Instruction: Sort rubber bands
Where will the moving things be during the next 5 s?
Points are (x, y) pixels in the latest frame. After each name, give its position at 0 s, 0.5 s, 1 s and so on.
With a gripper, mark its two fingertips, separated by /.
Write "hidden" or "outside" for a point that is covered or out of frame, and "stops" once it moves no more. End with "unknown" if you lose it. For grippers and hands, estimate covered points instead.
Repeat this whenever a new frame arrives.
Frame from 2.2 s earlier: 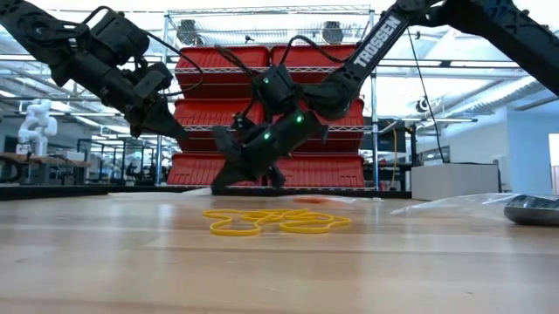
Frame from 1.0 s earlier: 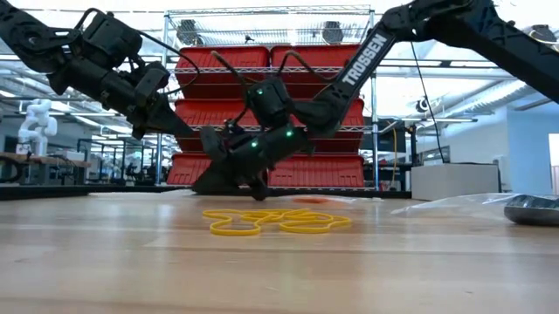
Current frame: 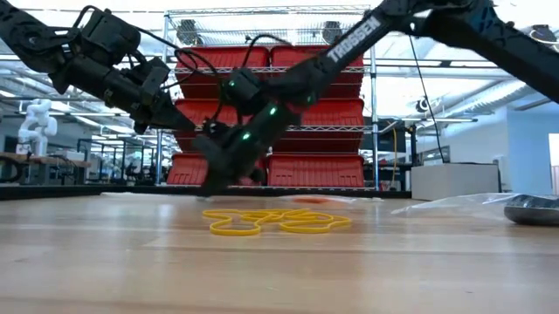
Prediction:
clear zip bag: (155, 195) (187, 196) (199, 194) (199, 194) (199, 196) (197, 195) (204, 182) (244, 166) (253, 141) (249, 131) (250, 134)
robot's left gripper: (194, 129)/(194, 129) (193, 130)/(193, 130) (192, 132)/(192, 132) (191, 134)/(191, 134) (190, 136)/(190, 136) (190, 136)/(190, 136) (197, 121)/(197, 121) (198, 106)/(198, 106) (197, 94)/(197, 90) (210, 105)/(211, 95) (220, 107)/(221, 102)
robot's right gripper: (197, 204)/(197, 204) (243, 172)/(243, 172) (237, 199)/(242, 199) (235, 181)/(242, 183) (236, 192)/(243, 192) (233, 202)/(236, 203) (239, 168)/(239, 168) (280, 138)/(280, 138) (290, 103)/(290, 103) (285, 97)/(285, 97) (286, 99)/(286, 99)

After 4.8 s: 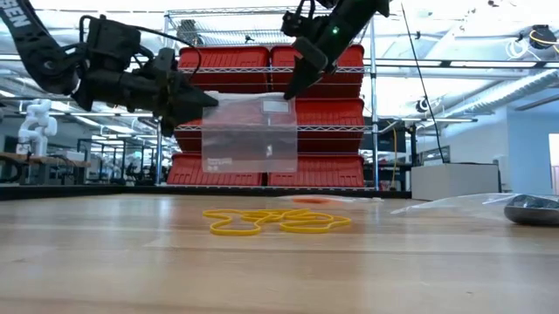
clear zip bag: (250, 132) (249, 138) (248, 145) (249, 149) (253, 148) (253, 149) (253, 149) (252, 147) (249, 147) (245, 153) (244, 154)
robot's left gripper: (217, 114)/(219, 105) (220, 102)/(220, 101) (217, 115)/(217, 115) (223, 108)/(223, 108) (224, 110)/(224, 110) (224, 109)/(224, 109) (224, 110)/(224, 110) (224, 109)/(224, 109) (224, 111)/(224, 111) (221, 119)/(221, 119) (220, 121)/(220, 121)
robot's right gripper: (285, 97)/(285, 97) (288, 100)/(288, 100) (269, 84)/(271, 86) (232, 82)/(237, 89) (217, 88)/(220, 92) (221, 101)/(224, 103) (222, 102)/(223, 102) (250, 113)/(250, 113) (290, 133)/(290, 133) (305, 131)/(306, 131) (258, 119)/(258, 119)

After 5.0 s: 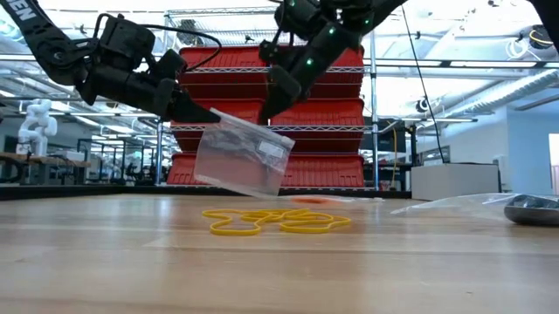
clear zip bag: (244, 154) (244, 154) (244, 154) (240, 146) (239, 143) (224, 142) (245, 150) stops
robot's left gripper: (220, 121)/(220, 121) (220, 121)/(220, 121) (220, 121)/(220, 121) (226, 110)/(226, 110) (234, 98)/(234, 98) (234, 102)/(234, 102) (231, 113)/(232, 113) (227, 122)/(227, 122) (228, 120)/(228, 120) stops
robot's right gripper: (258, 119)/(258, 119) (248, 116)/(248, 116) (247, 126)/(247, 126) (239, 128)/(239, 128) (236, 120)/(236, 120) (224, 120)/(229, 124) (235, 115)/(244, 122) (279, 89)/(283, 100) (272, 154)/(281, 166) (267, 173)/(278, 182) (272, 208)/(286, 210)

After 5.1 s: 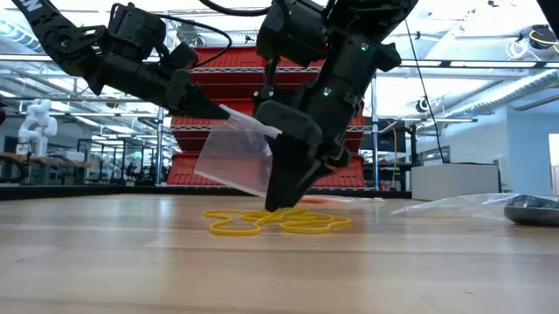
yellow rubber band: (314, 222) (314, 222) (296, 213) (264, 187) (251, 156) (260, 170) (280, 206) stops
yellow rubber band: (276, 215) (276, 215) (273, 176) (265, 116) (253, 81) (278, 113) (306, 174) (274, 176) (311, 217) stops
robot's right gripper: (272, 218)/(287, 218) (279, 221)/(279, 221) (275, 144)/(275, 144) (262, 59)/(262, 59) (252, 23)/(252, 23) (268, 60)/(268, 60) (285, 137)/(285, 137) (258, 145)/(258, 145) (333, 212)/(334, 212) (292, 190)/(300, 195) (295, 224)/(298, 222)

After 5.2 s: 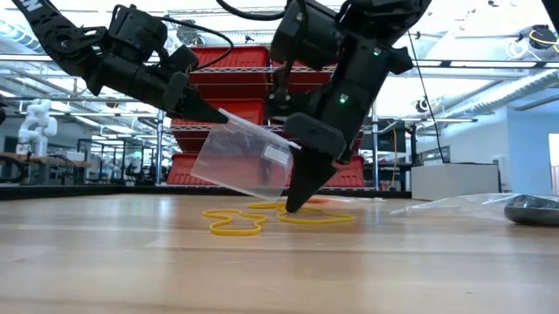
yellow rubber band: (279, 207) (270, 164) (261, 104) (249, 72) (249, 77) (260, 83) (260, 98) (260, 124) (262, 138) (265, 141) (265, 146)
robot's right gripper: (295, 216)/(296, 216) (275, 120)/(275, 120) (244, 43)/(244, 43) (246, 20)/(246, 20) (251, 28)/(251, 28) (254, 33)/(254, 33) (261, 43)/(261, 43) (257, 82)/(257, 82) (255, 113)/(255, 113) (257, 112)/(257, 112) (254, 118)/(254, 118)

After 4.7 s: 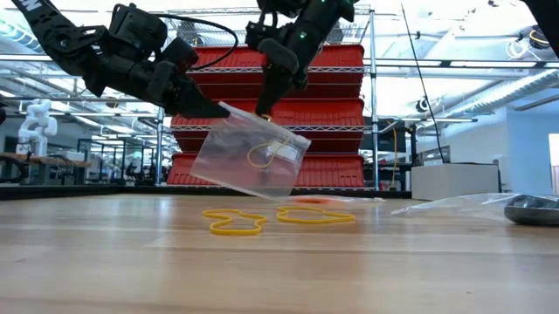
clear zip bag: (248, 152) (249, 151) (245, 152) (234, 158) (242, 160) stops
yellow rubber band: (266, 142) (264, 149) (256, 159) (238, 181) (255, 188) stops
yellow rubber band: (315, 215) (315, 215) (315, 215) (315, 215) (315, 215) (309, 214) (295, 210) (295, 209) (295, 209) (295, 207) (295, 186)
robot's right gripper: (257, 112)/(257, 112) (253, 129)/(253, 129) (241, 119)/(245, 121) (270, 89)/(274, 98) (363, 200)/(360, 205) (324, 226)/(323, 227) (297, 212)/(297, 212) (298, 197)/(298, 197) (289, 197)/(294, 196) (290, 224)/(290, 223) (275, 165)/(275, 165)

